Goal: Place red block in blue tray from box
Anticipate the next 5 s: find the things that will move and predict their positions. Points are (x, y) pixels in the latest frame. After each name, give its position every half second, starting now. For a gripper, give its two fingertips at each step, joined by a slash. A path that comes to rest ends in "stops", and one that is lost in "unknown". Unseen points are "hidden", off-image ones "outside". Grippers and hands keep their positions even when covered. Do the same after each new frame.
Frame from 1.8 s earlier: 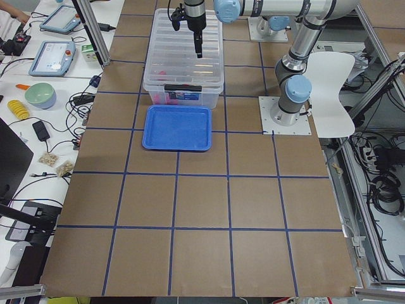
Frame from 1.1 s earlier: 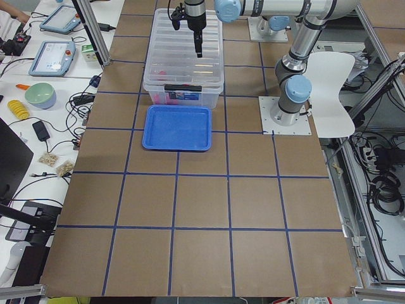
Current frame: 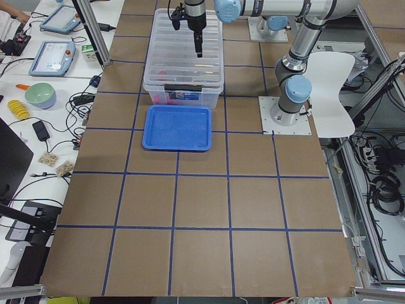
clear plastic box lid: (185, 46) (185, 46) (186, 43) (186, 40) (186, 36) (187, 31) (187, 28) (188, 25) (188, 23) stops
black gripper: (200, 58)/(199, 54) (200, 58)/(199, 54) (200, 58)/(199, 54) (200, 58)/(199, 54) (200, 58)/(199, 54) (199, 59)/(199, 54) (198, 59)/(198, 55) (197, 60)/(196, 56) (195, 62)/(194, 58) (191, 69)/(190, 65) (187, 77)/(186, 72)

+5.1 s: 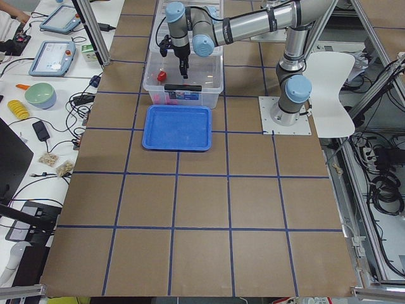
red block: hidden hidden hidden hidden hidden hidden hidden hidden (170, 66) (171, 78) (172, 97)
black gripper: (185, 79)/(185, 74) (185, 83)/(184, 79) (186, 87)/(185, 82) (187, 90)/(186, 85) (187, 90)/(187, 86) (188, 90)/(188, 87) (185, 85)/(184, 81) (180, 78)/(179, 73) (175, 70)/(173, 66) (175, 81)/(174, 77) (176, 100)/(176, 95)

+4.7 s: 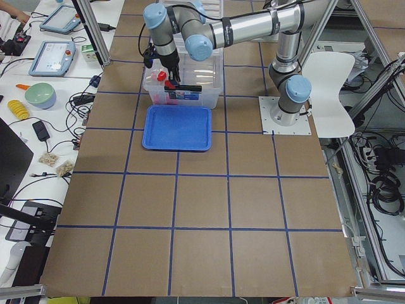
clear plastic box lid: (188, 20) (188, 20) (188, 20) (188, 20) (188, 20) (188, 20) (188, 20) (188, 20) (188, 20) (187, 27) (187, 33)
red block: (171, 84) (173, 107) (175, 121) (177, 126) stops
black gripper: (175, 87)/(175, 82) (176, 111)/(177, 106) (177, 125)/(178, 119) (178, 129)/(179, 124) (178, 132)/(180, 126) (176, 132)/(178, 122) (176, 120)/(179, 108) (179, 92)/(180, 81) (181, 65)/(182, 54) (186, 63)/(186, 52) (191, 62)/(191, 51)

